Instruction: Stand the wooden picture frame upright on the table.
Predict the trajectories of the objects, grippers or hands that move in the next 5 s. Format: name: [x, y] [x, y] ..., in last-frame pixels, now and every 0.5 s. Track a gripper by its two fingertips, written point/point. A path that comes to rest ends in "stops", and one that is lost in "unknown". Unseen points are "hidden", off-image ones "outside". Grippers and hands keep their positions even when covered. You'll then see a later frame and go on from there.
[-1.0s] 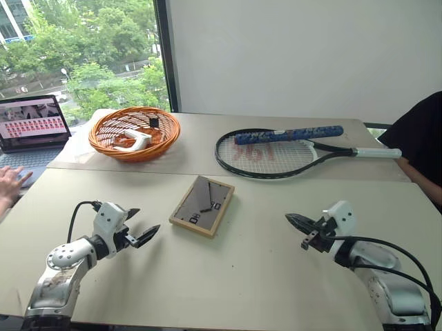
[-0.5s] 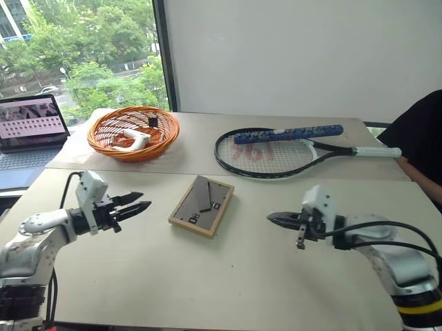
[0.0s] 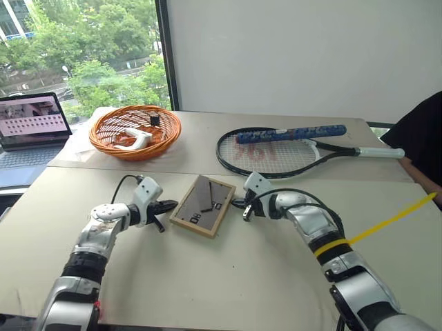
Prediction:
wooden picture frame: [203, 205] [210, 216] [210, 216] [210, 216] [210, 216] [210, 214] [207, 208] [215, 207] [226, 203] [214, 199] [217, 200]
left gripper: [178, 203]/[176, 201] [186, 219]/[184, 217] [180, 234]/[177, 232] [171, 212]/[166, 212] [200, 224]/[193, 227] [211, 220]/[203, 224] [204, 224]/[198, 225] [208, 222]/[201, 223] [216, 214]/[209, 218] [207, 211]/[200, 215] [210, 211]/[203, 215]
right gripper: [231, 203]/[233, 201] [233, 213]/[235, 211] [232, 227]/[234, 225] [255, 219]/[258, 217] [247, 220]/[249, 219] [232, 226]/[233, 223] [248, 194]/[251, 192] [223, 210]/[231, 190] [213, 213]/[232, 186] [270, 195]/[278, 165] [244, 197]/[247, 168]

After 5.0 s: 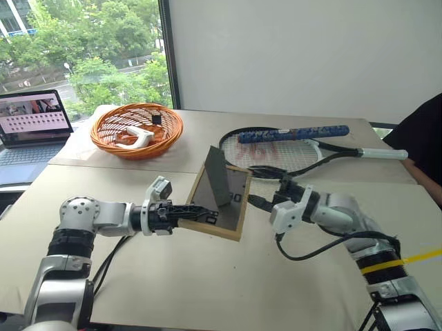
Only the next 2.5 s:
wooden picture frame: [217, 200] [219, 201] [228, 160] [229, 171] [231, 183] [230, 190]
left gripper: [210, 211]/[203, 215] [213, 209]/[204, 216] [168, 204]/[164, 201] [177, 204]/[168, 195] [185, 204]/[171, 190] [188, 204]/[172, 188]
right gripper: [244, 197]/[247, 168] [243, 199]/[237, 182] [245, 177]/[247, 161] [237, 190]/[242, 180] [230, 204]/[237, 199] [225, 212]/[234, 209]

